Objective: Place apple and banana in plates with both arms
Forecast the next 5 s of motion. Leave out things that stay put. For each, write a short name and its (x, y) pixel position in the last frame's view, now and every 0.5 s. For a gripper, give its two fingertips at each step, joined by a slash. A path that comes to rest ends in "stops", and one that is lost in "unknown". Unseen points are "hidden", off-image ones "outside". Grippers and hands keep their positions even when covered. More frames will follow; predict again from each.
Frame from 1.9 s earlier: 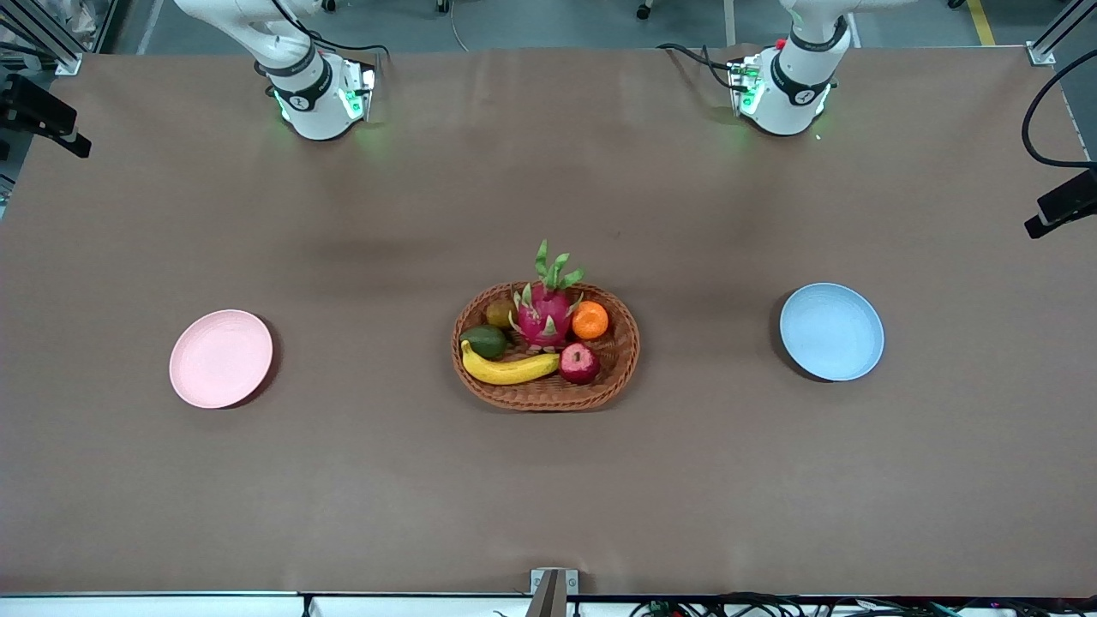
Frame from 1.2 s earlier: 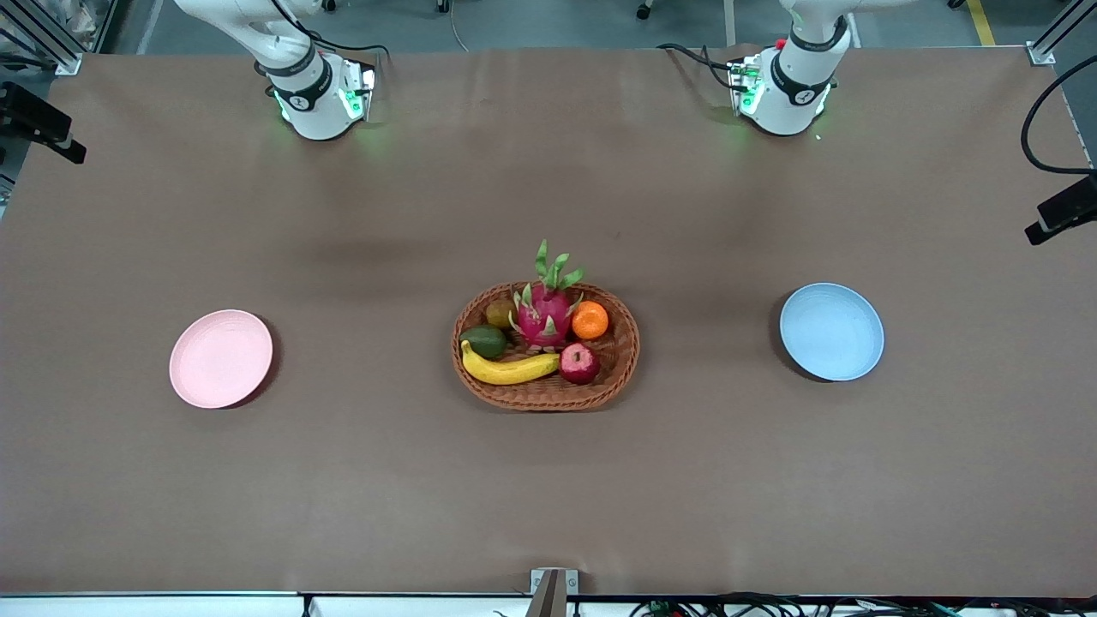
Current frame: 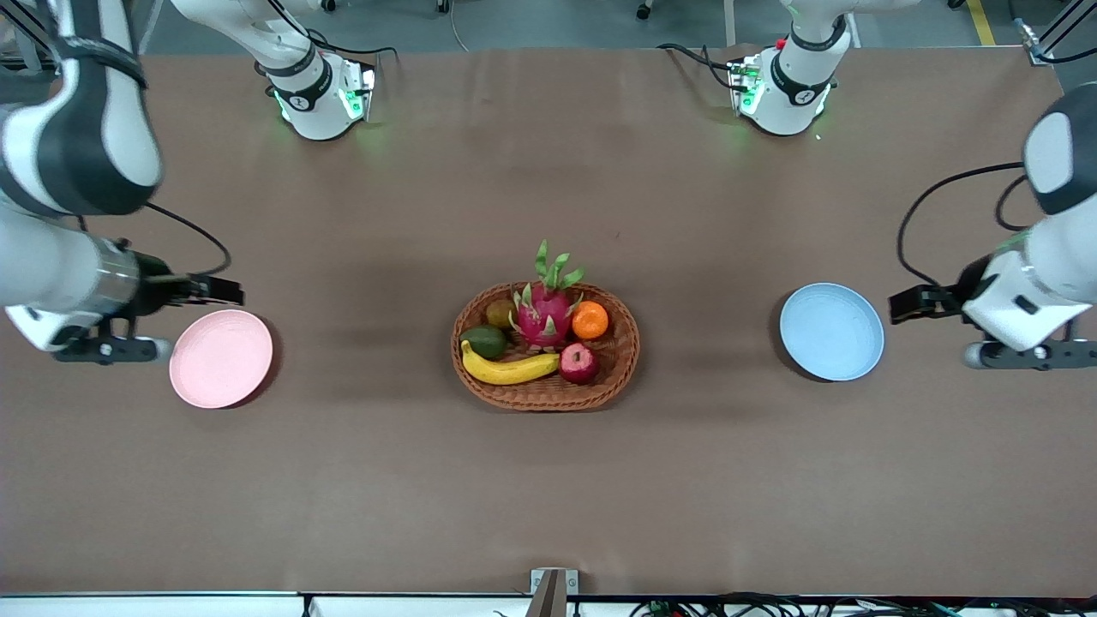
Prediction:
red apple: (579, 363) (579, 363) (579, 363) (579, 363) (579, 363) (579, 363) (579, 363) (579, 363) (587, 358) (671, 347) (794, 341)
robot's left gripper: (891, 319)/(956, 317) (756, 349)/(814, 340) (660, 368)/(712, 360) (609, 356)/(657, 346) (576, 368)/(621, 357) (564, 373)/(608, 362) (559, 368)/(602, 359) (561, 369)/(599, 360) (562, 369)/(601, 360) (630, 352)/(674, 342) (789, 356)/(835, 351)
robot's right gripper: (187, 300)/(243, 300) (318, 315)/(366, 328) (390, 331)/(434, 349) (432, 340)/(471, 361) (438, 340)/(470, 357) (446, 341)/(471, 354) (451, 344)/(475, 355) (455, 346)/(476, 356) (460, 343)/(480, 353) stops

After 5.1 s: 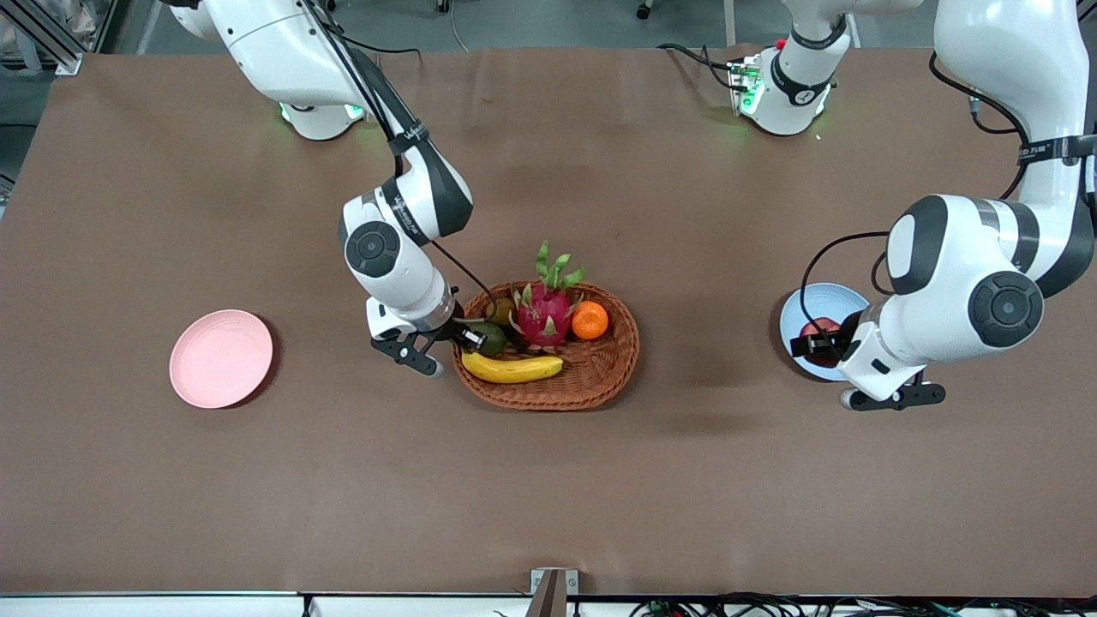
yellow banana: (509, 368) (491, 356) (409, 347) (303, 335) (233, 316) (229, 324) (227, 341) (213, 353) stops
red apple: (821, 339) (837, 336) stops
robot's left gripper: (799, 350)/(845, 345) (815, 345)/(859, 342) (826, 345)/(868, 342) (820, 349)/(861, 346) (819, 350)/(865, 346) (844, 347)/(895, 342) (882, 329)/(939, 321) (898, 309)/(959, 301) (903, 306)/(967, 299) (945, 295)/(1013, 287) (949, 261)/(1019, 254)
robot's right gripper: (466, 346)/(473, 349) (447, 334)/(454, 337) (355, 332)/(363, 335) (242, 339)/(250, 338) (165, 320)/(172, 317) (177, 331)/(182, 327) (178, 348)/(183, 345) (163, 358)/(168, 355) (147, 370)/(165, 359) (116, 394)/(150, 370) (98, 371)/(143, 356)

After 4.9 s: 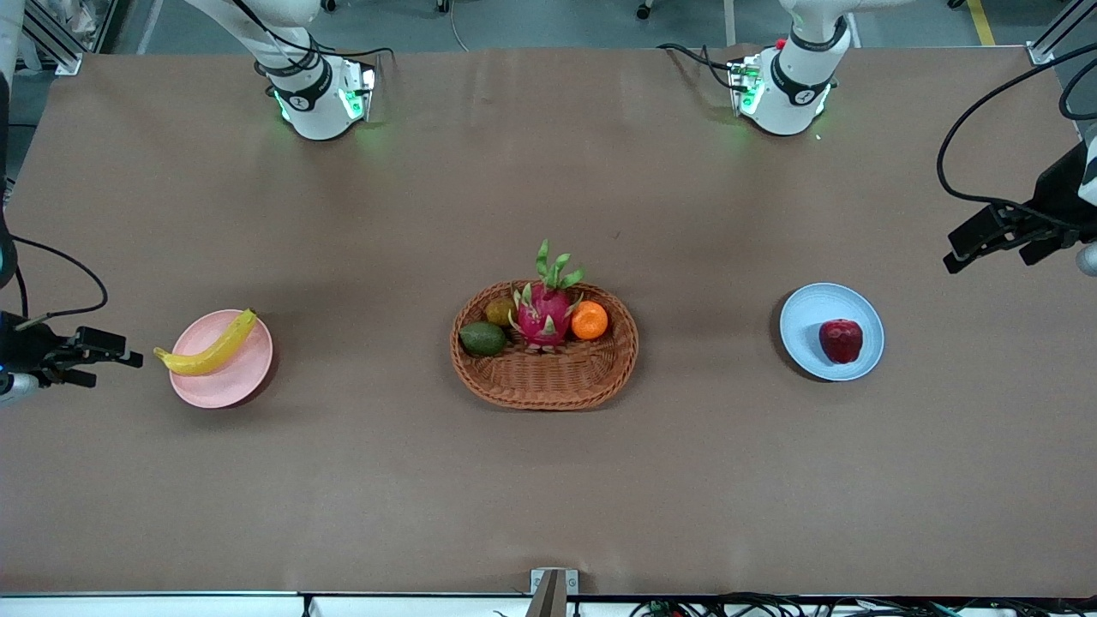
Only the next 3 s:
robot's right gripper: (98, 381)/(141, 363) (117, 313)/(171, 311) (62, 272)/(127, 273) (28, 269)/(98, 271) (50, 248)/(119, 247) (27, 186)/(100, 186) (13, 157)/(87, 157)

